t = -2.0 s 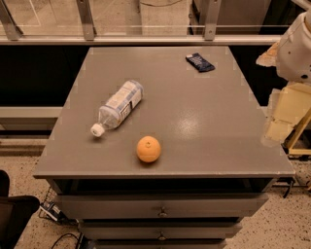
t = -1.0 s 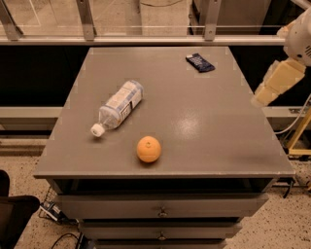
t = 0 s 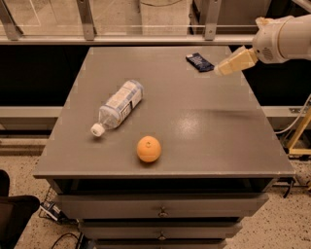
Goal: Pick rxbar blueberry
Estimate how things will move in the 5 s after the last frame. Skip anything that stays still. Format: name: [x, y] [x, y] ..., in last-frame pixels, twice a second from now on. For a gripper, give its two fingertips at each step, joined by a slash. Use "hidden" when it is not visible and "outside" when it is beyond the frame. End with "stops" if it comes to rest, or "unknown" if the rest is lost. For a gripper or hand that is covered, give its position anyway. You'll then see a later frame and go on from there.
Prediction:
robot gripper: [217, 72]/[217, 67] [213, 56]/[214, 52] [209, 50]/[211, 46] [205, 48]/[207, 45] [202, 47]/[204, 44] [198, 50]/[201, 47] [195, 55]/[198, 52] [190, 60]/[194, 56] [187, 65]/[190, 60] [186, 68]/[191, 62] [190, 67]/[198, 60]

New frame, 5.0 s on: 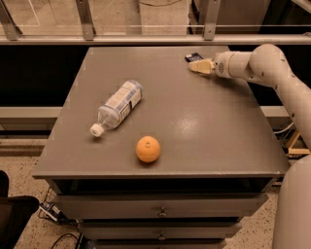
robot gripper: [190, 67]/[198, 60] [196, 63]/[203, 59] stops

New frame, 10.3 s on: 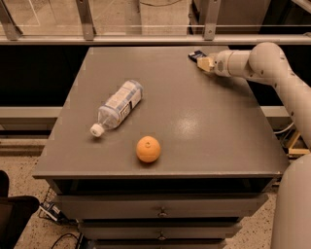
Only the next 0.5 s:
dark blue snack bar: [202, 60] [202, 38]
robot gripper: [198, 63]/[204, 58] [198, 42]/[205, 36]

